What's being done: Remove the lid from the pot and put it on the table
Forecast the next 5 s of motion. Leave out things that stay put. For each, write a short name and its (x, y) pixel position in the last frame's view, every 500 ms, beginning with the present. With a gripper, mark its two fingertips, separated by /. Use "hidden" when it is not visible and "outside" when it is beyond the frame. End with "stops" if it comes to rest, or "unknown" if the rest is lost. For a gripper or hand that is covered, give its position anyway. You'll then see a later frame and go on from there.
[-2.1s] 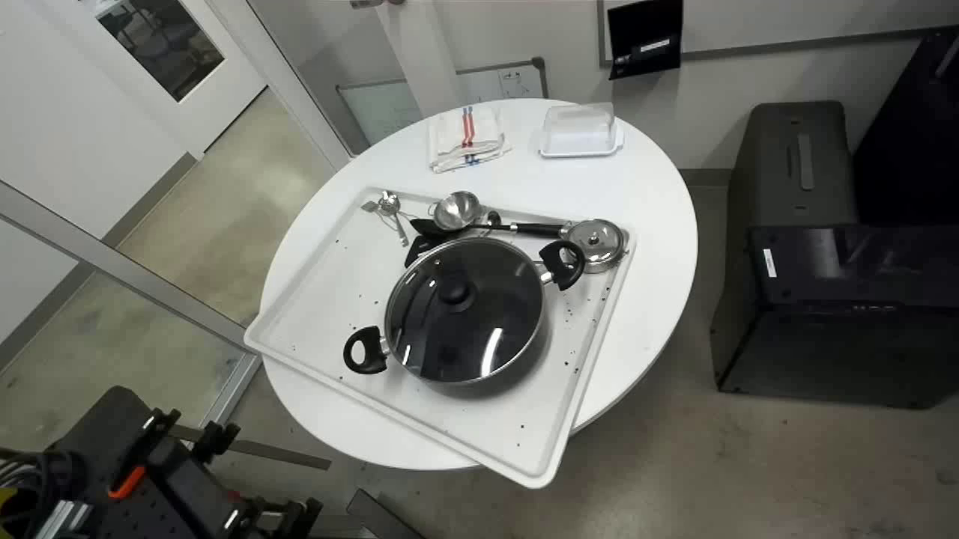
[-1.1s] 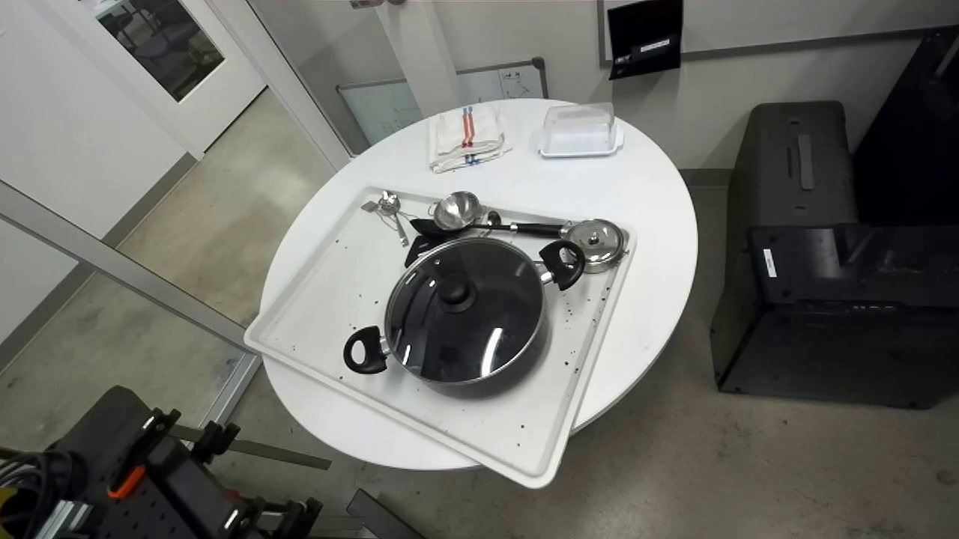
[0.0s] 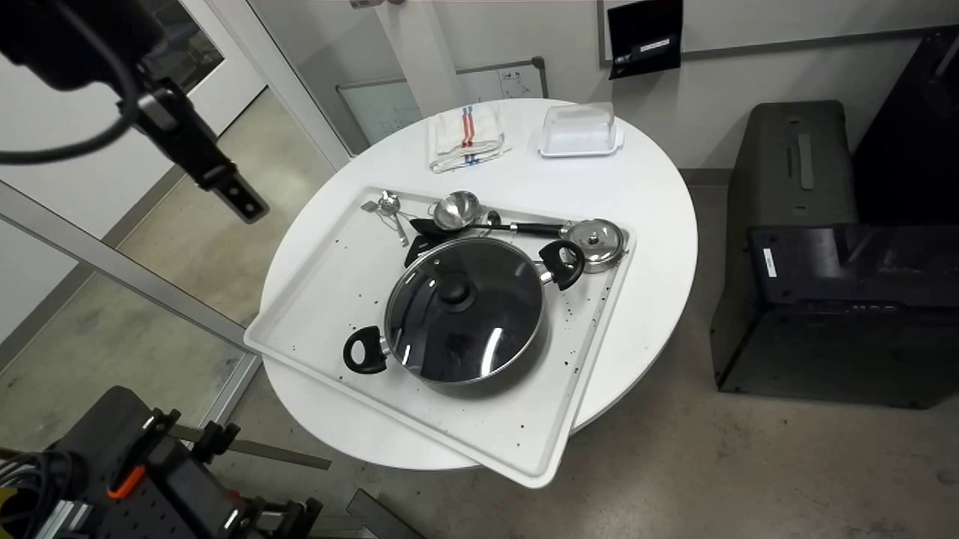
glass lid with black knob: (463, 308) (463, 308) (463, 308) (463, 308) (463, 308) (463, 308) (463, 309) (466, 313) (463, 310) (431, 286) (389, 287)
gripper: (259, 215)/(233, 181) (368, 237)/(332, 206) (423, 263)/(386, 235) (458, 277)/(420, 252) (475, 283)/(436, 261) (477, 301)/(439, 278) (475, 305)/(448, 289) (472, 305)/(451, 292) (468, 302)/(447, 289) (436, 274)/(415, 263) (387, 256)/(365, 251)

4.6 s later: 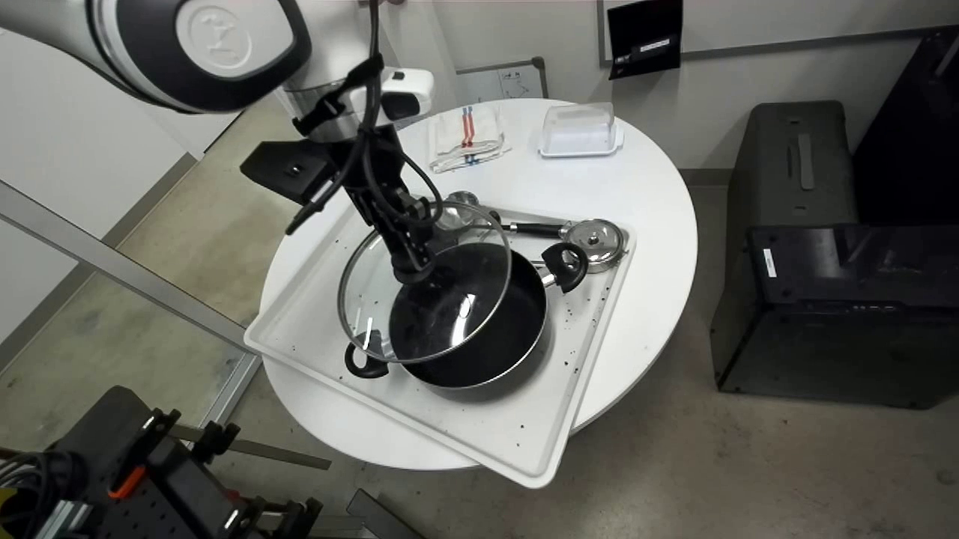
glass lid with black knob: (424, 281) (380, 288) (336, 296) (317, 303) (303, 310) (309, 311) (315, 311) (323, 311) (333, 310) (342, 309) (351, 307)
gripper: (427, 268)/(405, 257) (377, 257)/(355, 253) (334, 270)/(314, 273) (306, 274)/(286, 281) (301, 286)/(282, 294) (308, 295)/(288, 302) (316, 292)/(296, 298) (322, 289)/(303, 295) (332, 291)/(313, 297) (341, 294)/(322, 299) (350, 293)/(331, 298)

